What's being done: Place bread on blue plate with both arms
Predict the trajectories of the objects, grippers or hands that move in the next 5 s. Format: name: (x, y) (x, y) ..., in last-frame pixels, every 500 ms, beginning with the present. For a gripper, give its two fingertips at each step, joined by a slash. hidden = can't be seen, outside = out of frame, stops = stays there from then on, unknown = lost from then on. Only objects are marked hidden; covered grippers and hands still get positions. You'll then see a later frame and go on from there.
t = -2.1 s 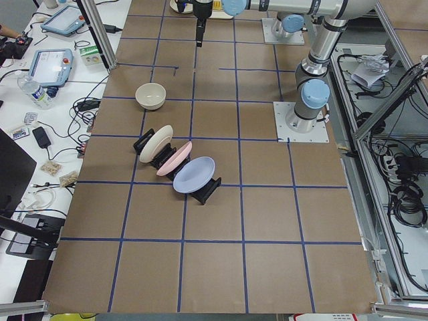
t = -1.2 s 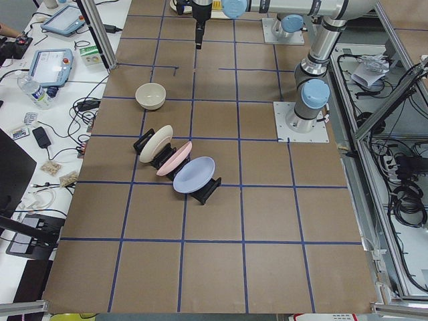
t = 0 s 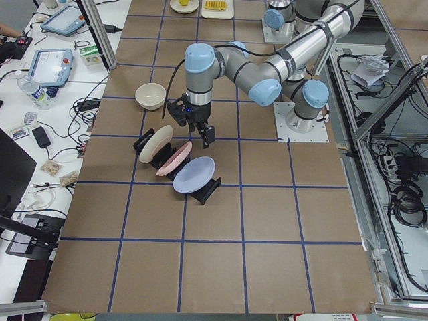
blue plate: (194, 175) (194, 175) (194, 175) (194, 174) (194, 174) (197, 168) (210, 148) (222, 129) (216, 107) (204, 84) (193, 61)
yellow ridged bread: (215, 5) (215, 5) (215, 5) (215, 5) hidden hidden hidden hidden hidden hidden (207, 5)
robot's left gripper: (205, 146)/(192, 131) (213, 177)/(198, 164) (217, 188)/(203, 177) (210, 186)/(205, 181) (207, 183)/(207, 183) (207, 182)/(207, 182) (219, 171)/(219, 171) (240, 142)/(240, 142) (231, 103)/(231, 103) (211, 78)/(211, 78) (200, 72)/(200, 72)
robot's right gripper: outside (214, 3)/outside (216, 9)/(216, 2) (217, 10)/(218, 6) (216, 3)/(217, 2) outside outside outside outside (208, 1)/(208, 0) (208, 10)/(208, 9)

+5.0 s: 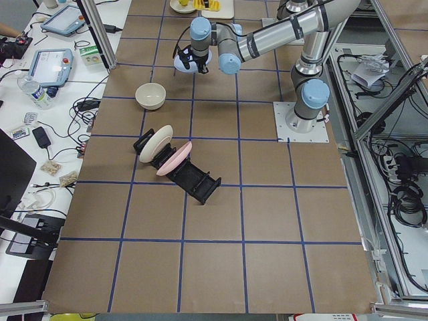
yellow ridged bread: (207, 5) (204, 16) (201, 28) (200, 37) (199, 46) (199, 56) (196, 59) (193, 62) stops
robot's left gripper: (200, 72)/(200, 72) (200, 75)/(200, 75) (202, 79)/(202, 79) (201, 80)/(196, 68) (197, 66)/(194, 54) (197, 55)/(197, 43) (196, 48)/(199, 34) stops
robot's right gripper: (208, 10)/(208, 9) (206, 25)/(206, 24) (203, 34)/(203, 33) (197, 42)/(197, 41) (198, 52)/(198, 51) (201, 60)/(201, 59) (199, 63)/(199, 62) (197, 63)/(196, 56) (194, 48)/(194, 39) (198, 23)/(199, 14) (208, 3)/outside

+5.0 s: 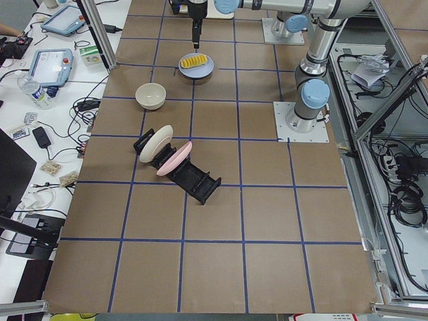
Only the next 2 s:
robot's right gripper: (208, 3)/outside outside stops

